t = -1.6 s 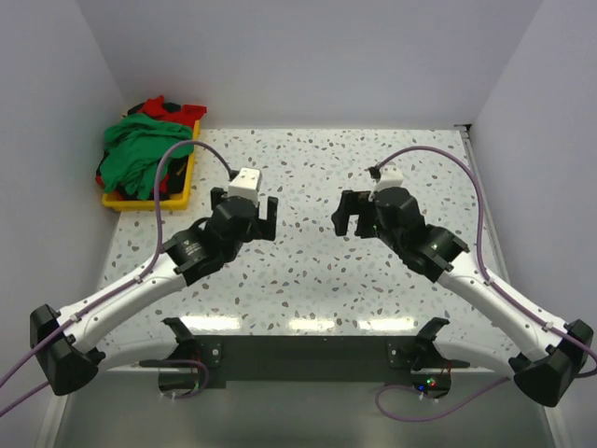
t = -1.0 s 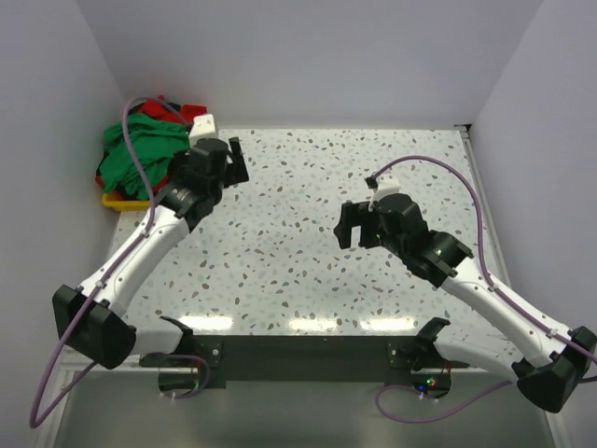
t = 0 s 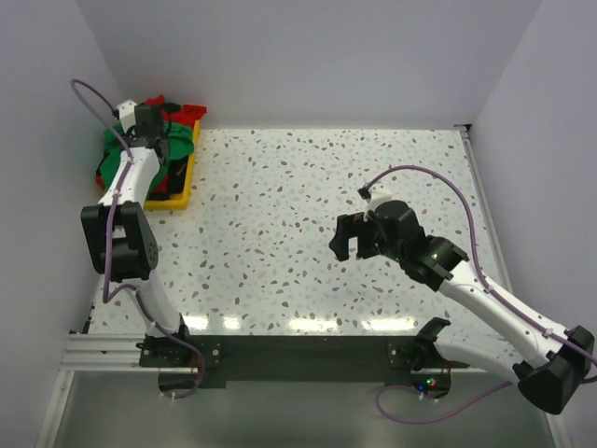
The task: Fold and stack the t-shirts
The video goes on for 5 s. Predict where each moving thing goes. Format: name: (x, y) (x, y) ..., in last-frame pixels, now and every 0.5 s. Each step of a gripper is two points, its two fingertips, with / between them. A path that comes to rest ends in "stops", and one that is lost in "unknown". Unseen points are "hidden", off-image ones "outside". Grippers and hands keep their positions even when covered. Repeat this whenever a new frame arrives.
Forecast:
green t-shirt: (143, 154) (146, 143) (168, 133) (248, 160) (303, 219) (304, 225) (305, 231) (305, 235) (303, 231) (302, 217) (309, 197)
robot's left gripper: (138, 163)/(152, 156) (141, 146)/(142, 146) (157, 76)/(159, 76) (233, 85)/(234, 86) (266, 161)/(276, 158) (253, 215)/(263, 211) (269, 268)/(282, 267) (285, 274)/(302, 275) (295, 272)/(295, 272) (241, 220)/(241, 220) (180, 154)/(180, 154)
robot's right gripper: (330, 244)/(360, 235) (329, 245)/(359, 236) (325, 226)/(355, 217) (329, 217)/(360, 208) (332, 229)/(364, 224) (320, 242)/(348, 236) (290, 234)/(315, 230) (289, 227)/(306, 226) (308, 212)/(308, 212) (361, 166)/(361, 166) (418, 133)/(419, 134)

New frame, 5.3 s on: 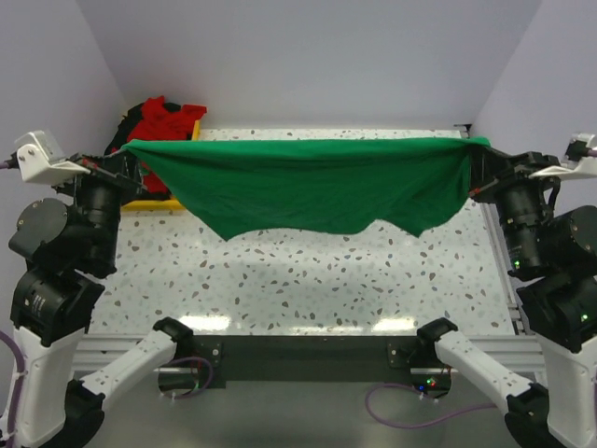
green t-shirt: (313, 181) (317, 227) (303, 211) (303, 211) (303, 211) (303, 211) (303, 209) (301, 209) (293, 213) stops
robot's left gripper: (134, 144)/(134, 144) (205, 129)/(205, 129) (193, 157)/(215, 145) (190, 257)/(202, 246) (208, 276)/(221, 267) (211, 275)/(218, 270) (215, 271)/(215, 271) (189, 235)/(189, 235) (181, 238)/(181, 238) (181, 237)/(181, 237) (180, 228)/(180, 228)
robot's right gripper: (473, 138)/(474, 138) (411, 149)/(412, 149) (388, 167)/(416, 177) (386, 221)/(411, 232) (383, 221)/(407, 232) (381, 224)/(406, 234) (381, 217)/(406, 228) (379, 215)/(404, 225) (380, 233)/(396, 240) (376, 232)/(384, 236) (382, 227)/(382, 227)

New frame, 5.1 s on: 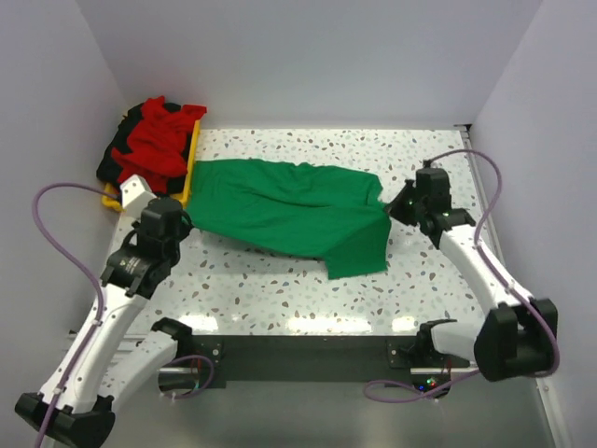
green t-shirt: (298, 210) (298, 194) (317, 229) (296, 128) (303, 154) (317, 189) (317, 189) (317, 190) (316, 194) (319, 204) (320, 212)
robot's left gripper: (176, 217)/(176, 217) (120, 164)/(120, 164) (144, 123)/(144, 123) (156, 53)/(156, 53) (189, 160)/(189, 160) (212, 236)/(212, 236) (209, 235)/(209, 235) (209, 242)/(209, 242) (209, 246)/(209, 246) (204, 254)/(204, 254) (201, 261)/(201, 261)
robot's right gripper: (386, 208)/(386, 208) (456, 147)/(456, 147) (452, 120)/(452, 120) (416, 62)/(416, 62) (406, 163)/(409, 165) (390, 220)/(409, 231) (382, 254)/(399, 264) (371, 264)/(385, 270) (383, 267)/(383, 267) (398, 274)/(398, 274) (403, 279)/(403, 279)

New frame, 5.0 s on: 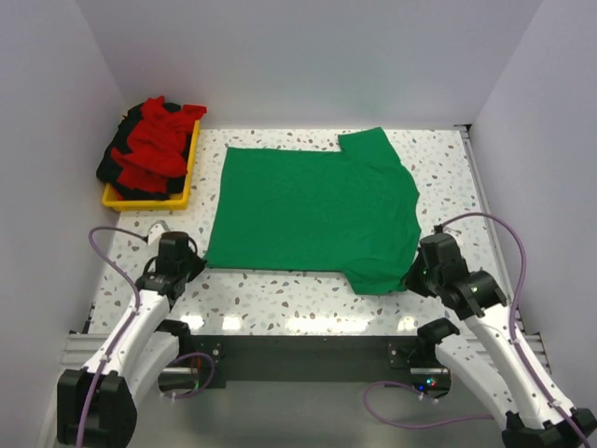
green t-shirt: (320, 213) (320, 203) (319, 195) stops
robot's left gripper: (200, 261)/(200, 261) (212, 218)/(212, 218) (216, 204)/(216, 204) (214, 204)/(214, 204) (214, 198)/(214, 198) (215, 199)/(216, 199) (204, 202)/(218, 192) (234, 210)/(241, 205) (235, 219)/(241, 215) stops
robot's right gripper: (403, 280)/(403, 280) (388, 228)/(388, 228) (389, 201)/(389, 201) (399, 198)/(399, 198) (399, 199)/(399, 199) (399, 200)/(399, 200) (389, 189)/(402, 196) (366, 220)/(378, 226) (360, 218)/(371, 224) (361, 222)/(367, 225) (361, 210)/(361, 210)

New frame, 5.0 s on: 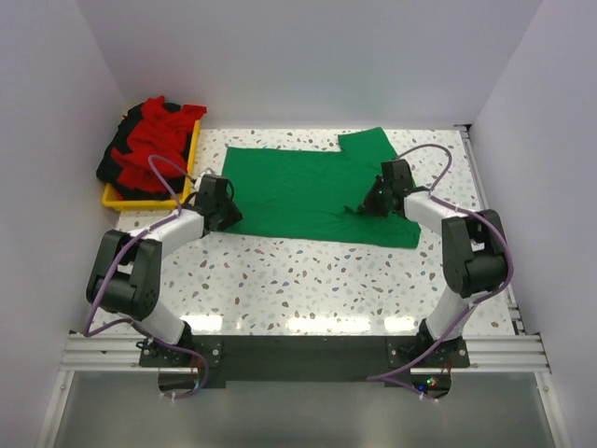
green t-shirt: (319, 192) (319, 192) (319, 192) (319, 192) (318, 198) (314, 215) (310, 227) stops
robot's left gripper: (235, 220)/(241, 216) (235, 220)/(241, 217) (235, 220)/(241, 217) (241, 203)/(247, 200) (237, 223)/(242, 219) (227, 247)/(231, 243) (216, 261)/(224, 254) (208, 190)/(215, 186) (207, 180)/(214, 177) (206, 183)/(213, 181) (208, 183)/(211, 182)
robot's right gripper: (360, 208)/(360, 208) (351, 190)/(352, 191) (342, 179)/(351, 182) (376, 200)/(387, 205) (380, 229)/(389, 235) (385, 256)/(393, 262) (389, 262)/(398, 268) (376, 193)/(386, 198) (365, 169)/(376, 173) (360, 166)/(370, 169) (361, 157)/(373, 159)

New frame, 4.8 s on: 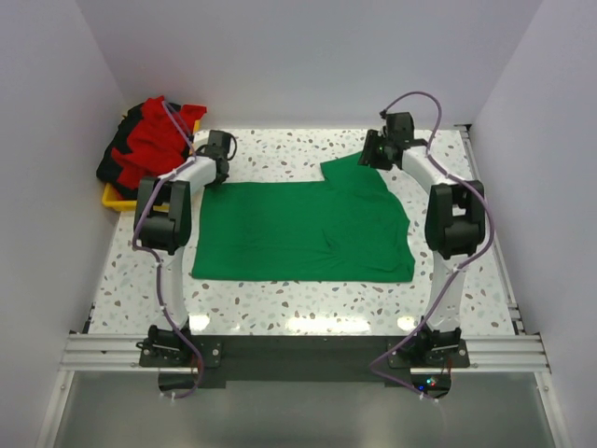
robot's right gripper: (360, 163)/(371, 165) (360, 156)/(372, 159) (356, 159)/(367, 160) (359, 159)/(370, 160) (362, 156)/(374, 157) (362, 158)/(372, 159) (367, 160)/(367, 160) (376, 158)/(376, 158) (381, 147)/(381, 147) (385, 153)/(385, 153) (384, 185)/(384, 185)

